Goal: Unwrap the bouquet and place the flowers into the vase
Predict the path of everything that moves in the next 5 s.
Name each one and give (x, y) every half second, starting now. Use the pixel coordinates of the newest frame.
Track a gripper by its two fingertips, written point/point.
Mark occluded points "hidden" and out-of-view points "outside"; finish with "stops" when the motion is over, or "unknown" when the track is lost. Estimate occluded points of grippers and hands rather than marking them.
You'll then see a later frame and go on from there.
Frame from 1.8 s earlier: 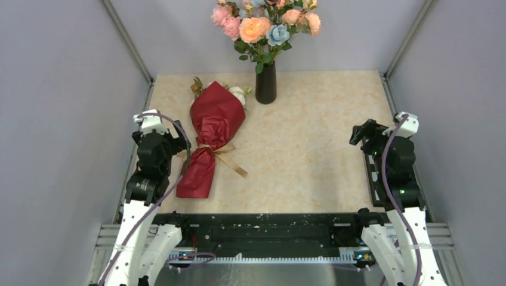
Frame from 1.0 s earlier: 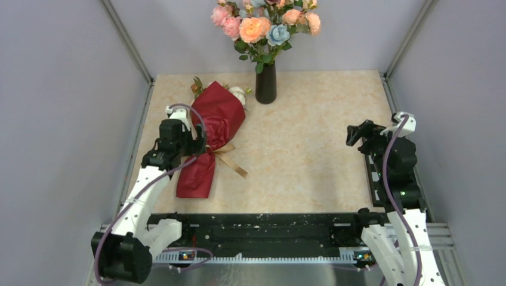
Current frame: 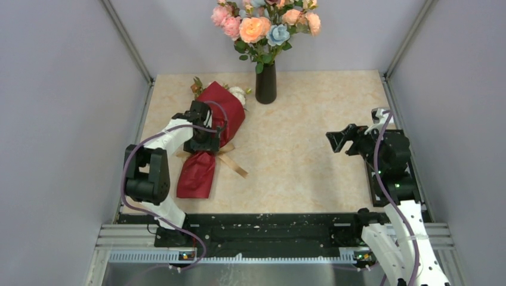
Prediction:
bouquet in red wrapping with tan ribbon: (213, 133) (213, 133) (215, 133) (221, 131) (225, 121) (230, 111) (231, 106) (230, 104) (229, 102) (249, 103) (261, 117)
robot's left gripper: (196, 152)/(216, 153) (197, 153)/(216, 154) (207, 154)/(213, 154) (220, 153)/(223, 152) (237, 145)/(239, 145) (243, 147)/(244, 148) (243, 146)/(243, 147) (244, 146)/(245, 148) (244, 143)/(248, 152) (222, 140)/(239, 149) (170, 124)/(192, 117)
robot's right gripper: (328, 132)/(346, 131) (325, 135)/(341, 133) (321, 135)/(337, 132) (315, 136)/(328, 132) (271, 159)/(279, 150) (245, 151)/(251, 138) (232, 150)/(235, 137) (230, 143)/(232, 133) (232, 135)/(232, 134) (258, 129)/(259, 128) (280, 144)/(281, 143)

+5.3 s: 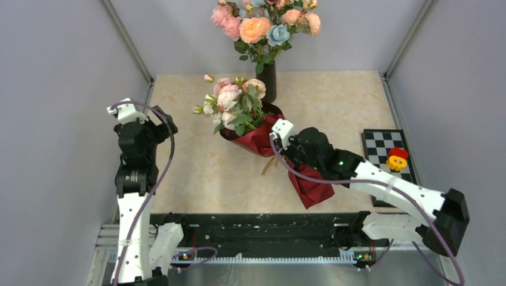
robot's left gripper: (146, 127)/(169, 116) (146, 132)/(169, 121) (148, 130)/(171, 120) (153, 129)/(176, 121) (160, 128)/(184, 122) (186, 129)/(209, 128) (221, 163)/(239, 162) (238, 166)/(256, 167) (249, 168)/(265, 171) (243, 174)/(256, 175) (244, 176)/(254, 176)
robot's right gripper: (281, 148)/(282, 147) (268, 152)/(268, 150) (263, 139)/(264, 138) (259, 144)/(265, 133) (262, 141)/(275, 124) (297, 119)/(317, 112) (302, 154)/(317, 154) (302, 164)/(314, 166) stops

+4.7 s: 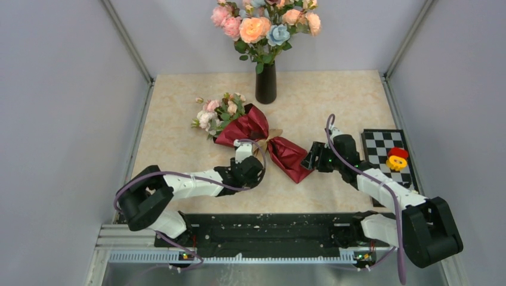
robot's left gripper: (243, 176)/(255, 176) (245, 176)/(253, 176) (248, 176)/(252, 176) (250, 176)/(250, 176) (244, 174)/(244, 174) (243, 170)/(243, 170) (238, 178)/(243, 175) (241, 177)/(247, 172) stops

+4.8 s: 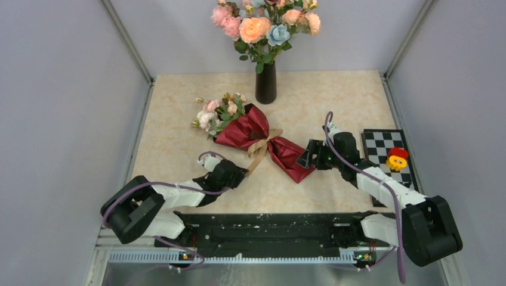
bouquet in red wrapping with tan ribbon: (251, 135) (251, 135) (251, 135) (250, 135) (248, 136) (238, 140) (233, 142) (230, 145) (228, 147) stops
robot's left gripper: (244, 174)/(247, 170) (246, 172)/(247, 171) (240, 173)/(240, 173) (232, 170)/(232, 170) (231, 169)/(231, 169) (221, 165)/(221, 165) (209, 161)/(209, 161) (205, 161)/(205, 161) (199, 157)/(199, 157) (189, 156)/(189, 156) (189, 156)/(189, 156)
robot's right gripper: (297, 161)/(310, 161) (297, 161)/(310, 161) (298, 160)/(312, 160) (298, 149)/(311, 147) (289, 154)/(301, 150) (272, 168)/(281, 163) (263, 166)/(274, 161) (264, 164)/(273, 162) (251, 175)/(258, 171) (264, 155)/(273, 152) (260, 155)/(268, 153)

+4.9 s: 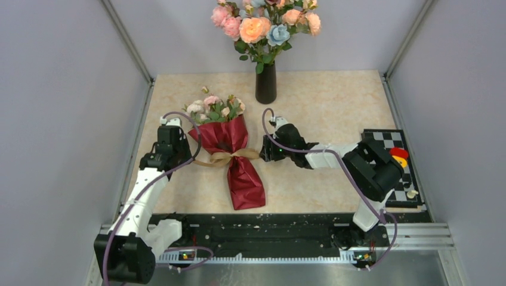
bouquet in red wrapping with tan ribbon: (227, 147) (227, 147) (227, 147) (227, 147) (227, 147) (227, 147) (227, 147) (227, 147) (228, 147) (229, 146) (238, 145)
robot's left gripper: (189, 156)/(189, 156) (189, 157)/(189, 157) (189, 157)/(189, 157) (190, 157)/(190, 157) (190, 157)/(190, 157) (190, 157)/(190, 157) (190, 157)/(190, 157) (191, 157)/(191, 157) (192, 157)/(192, 157) (199, 157)/(199, 157) (229, 160)/(229, 160)
robot's right gripper: (260, 155)/(269, 153) (253, 157)/(259, 155) (254, 154)/(254, 154) (232, 154)/(232, 154) (224, 169)/(233, 161) (244, 147)/(256, 138) (250, 151)/(260, 146) (233, 146)/(240, 142) (232, 150)/(235, 147) (240, 147)/(240, 147) (254, 149)/(254, 149)

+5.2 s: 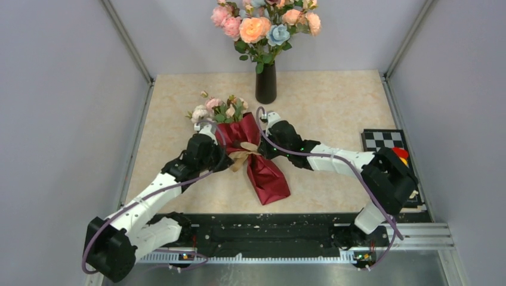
bouquet in red wrapping with tan ribbon: (241, 145) (252, 140) (254, 137) stops
robot's left gripper: (232, 161)/(232, 161) (232, 162)/(232, 162) (229, 168)/(229, 168) (228, 170)/(228, 170) (241, 166)/(253, 167) (256, 156)/(268, 160) (259, 159)/(270, 161) (263, 159)/(275, 160) (265, 154)/(275, 155) (264, 152)/(272, 153) (261, 151)/(269, 152)
robot's right gripper: (259, 149)/(259, 149) (273, 134)/(273, 134) (281, 132)/(281, 132) stops

